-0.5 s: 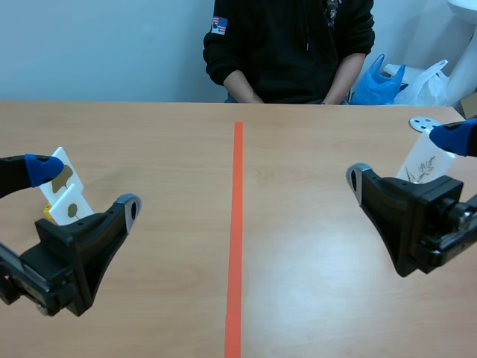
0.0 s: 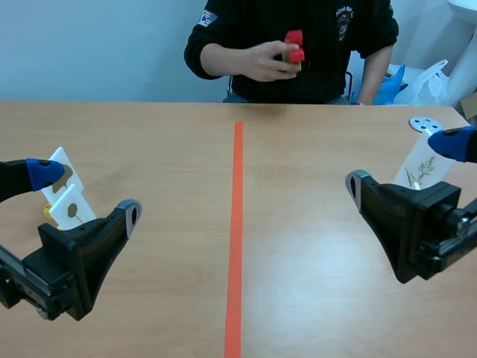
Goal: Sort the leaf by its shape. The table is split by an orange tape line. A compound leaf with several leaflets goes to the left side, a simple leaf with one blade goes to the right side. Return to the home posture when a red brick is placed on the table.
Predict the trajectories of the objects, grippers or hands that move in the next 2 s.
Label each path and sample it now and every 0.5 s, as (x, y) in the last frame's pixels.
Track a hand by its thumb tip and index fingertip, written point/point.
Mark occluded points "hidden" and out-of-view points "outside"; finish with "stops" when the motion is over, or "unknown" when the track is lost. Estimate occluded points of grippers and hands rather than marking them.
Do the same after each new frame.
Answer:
red and green brick flower: (293, 52) (231, 203) (232, 205) stops
hand on the left: (298, 47)/(300, 68) (227, 181)/(206, 203) (234, 150)/(219, 166) (242, 119)/(232, 129) (247, 101)/(240, 107)

